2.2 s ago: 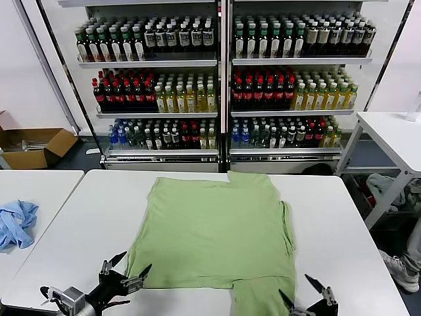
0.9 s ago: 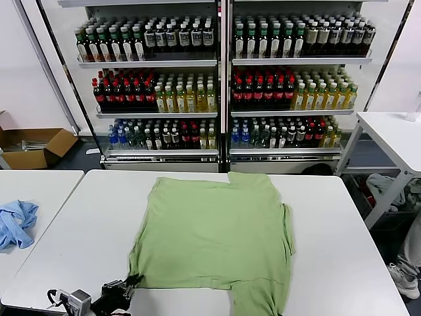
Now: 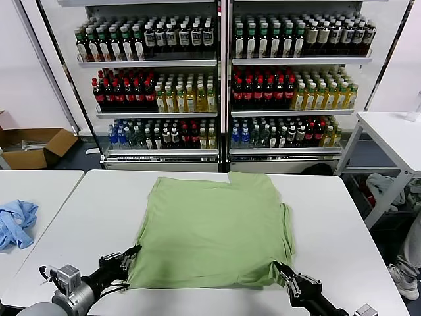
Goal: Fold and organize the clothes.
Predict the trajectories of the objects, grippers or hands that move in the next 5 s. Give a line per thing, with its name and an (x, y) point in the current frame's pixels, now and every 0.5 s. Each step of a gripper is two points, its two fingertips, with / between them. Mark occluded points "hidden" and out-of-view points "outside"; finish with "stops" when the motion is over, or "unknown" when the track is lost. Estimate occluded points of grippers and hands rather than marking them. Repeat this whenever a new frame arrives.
green shirt: (216, 232) (215, 231) (215, 231) (215, 228) (216, 222) (219, 217) stops
robot's left gripper: (139, 246)/(141, 247) (124, 269)/(139, 276) (123, 282)/(134, 288) (131, 286)/(132, 287) (137, 256)/(138, 256) (145, 222)/(146, 223) (145, 214)/(154, 216) (137, 222)/(158, 228) (146, 234)/(158, 237) (150, 235)/(151, 235) (145, 237)/(146, 237)
robot's right gripper: (280, 260)/(278, 261) (282, 257)/(280, 257) (284, 254)/(282, 255) (284, 251)/(283, 252) (286, 242)/(285, 243) (288, 226)/(287, 227) (294, 222)/(280, 225) (308, 239)/(283, 244) (293, 251)/(282, 254) (285, 256)/(283, 256) (284, 254)/(282, 254)

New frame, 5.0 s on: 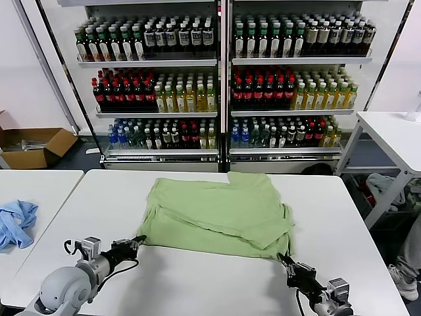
green shirt: (220, 217) (220, 217) (220, 217) (219, 221) (216, 234) (216, 245) (215, 246) stops
robot's left gripper: (145, 237)/(146, 237) (135, 231)/(148, 234) (141, 235)/(149, 237) (141, 242)/(143, 243) (136, 261)/(137, 261) (130, 283)/(134, 283) (114, 269)/(132, 273) (114, 232)/(137, 238) (137, 209)/(158, 215) (143, 202)/(161, 208) (141, 206)/(160, 212)
robot's right gripper: (284, 254)/(282, 254) (284, 253)/(282, 254) (284, 254)/(283, 255) (286, 261)/(284, 261) (291, 280)/(290, 280) (301, 286)/(293, 288) (324, 257)/(301, 262) (322, 222)/(298, 228) (301, 197)/(281, 202) (279, 182)/(261, 187) (268, 180)/(250, 185)

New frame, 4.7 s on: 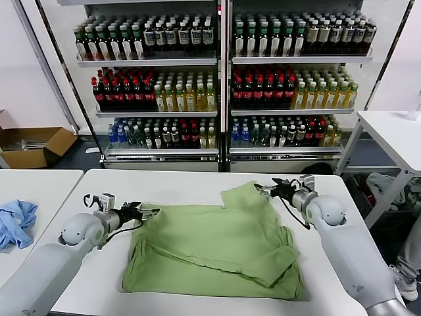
green shirt: (215, 248) (215, 248) (215, 248) (215, 248) (215, 246) (214, 251) (214, 253) (214, 253) (214, 253) (214, 253) (214, 258)
robot's left gripper: (141, 203)/(159, 209) (142, 207)/(160, 213) (149, 211)/(157, 213) (153, 206)/(154, 206) (150, 201)/(151, 202) (139, 214)/(140, 215) (144, 224)/(145, 224) (145, 225)/(146, 226) (146, 226)/(147, 226) (145, 225)/(146, 226) (140, 225)/(142, 225)
robot's right gripper: (274, 179)/(256, 184) (264, 184)/(249, 188) (257, 190)/(253, 191) (256, 183)/(255, 183) (269, 182)/(268, 182) (286, 209)/(284, 210) (286, 218)/(277, 219) (270, 209)/(253, 210) (255, 205)/(248, 205) (254, 204)/(252, 205) (261, 210)/(260, 210)

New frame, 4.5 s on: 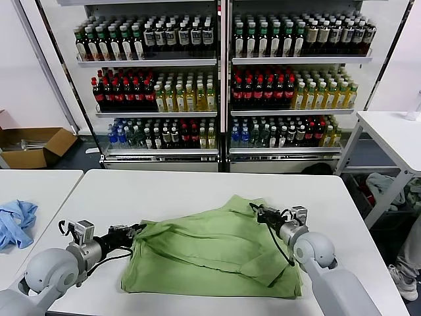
green shirt: (214, 253) (214, 258) (213, 262) (213, 264) (214, 264) (215, 264) (214, 263) (195, 259) (168, 252) (139, 243) (141, 244)
robot's left gripper: (145, 225)/(146, 226) (140, 225)/(142, 225) (135, 238)/(136, 239) (125, 252)/(134, 255) (109, 248)/(134, 250) (120, 260)/(139, 261) (138, 267)/(143, 268) (127, 254)/(129, 254) (67, 213)/(69, 213) (69, 194)/(71, 194) (121, 213)/(122, 214)
robot's right gripper: (254, 204)/(252, 205) (261, 210)/(260, 210) (276, 240)/(275, 240) (304, 239)/(293, 241) (369, 229)/(341, 230) (387, 230)/(356, 230) (391, 226)/(360, 226) (393, 224)/(362, 223) stops

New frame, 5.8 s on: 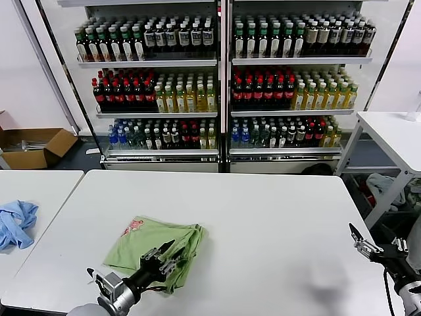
green shirt: (155, 251) (155, 251) (155, 251) (155, 251) (156, 251) (149, 250) (116, 238) (74, 219) (110, 214) (153, 222) (182, 231)
robot's left gripper: (173, 242)/(181, 247) (152, 225)/(173, 236) (126, 226)/(148, 232) (119, 227)/(141, 231) (127, 234)/(143, 237) (131, 234)/(136, 235) (96, 225)/(98, 225) (35, 196)/(38, 195) (99, 192)/(101, 192) (174, 209)/(176, 209) (198, 211)/(202, 210)
robot's right gripper: (384, 227)/(355, 226) (382, 228)/(353, 227) (382, 227)/(352, 227) (384, 226)/(354, 225) (384, 226)/(354, 225) (382, 224)/(353, 224) (378, 222)/(349, 221) (378, 221)/(349, 220) (379, 222)/(350, 222) (385, 224)/(355, 223) (369, 223)/(341, 222)

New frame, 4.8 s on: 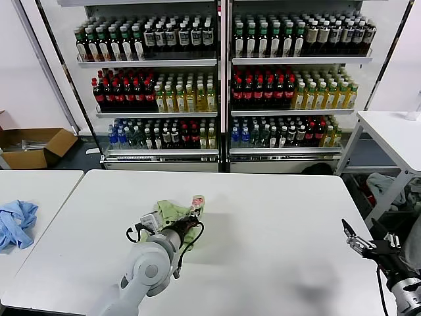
green shirt: (178, 228) (187, 236) (187, 236) (185, 236) (193, 237) (228, 239) (229, 239) (229, 239) (227, 240) stops
robot's left gripper: (193, 210)/(195, 210) (195, 212)/(208, 208) (159, 200)/(182, 197) (146, 199)/(170, 196) (142, 199)/(166, 196) (146, 199)/(169, 195) (150, 199)/(173, 196) (146, 199)/(170, 196) stops
robot's right gripper: (378, 223)/(349, 222) (346, 223)/(319, 224) (268, 228)/(247, 233) (226, 235)/(214, 240) (226, 239)/(225, 240) (262, 237)/(258, 238) (284, 224)/(268, 233) (258, 224)/(236, 233) (252, 225)/(230, 233) (232, 218)/(210, 227) (225, 222)/(205, 232)

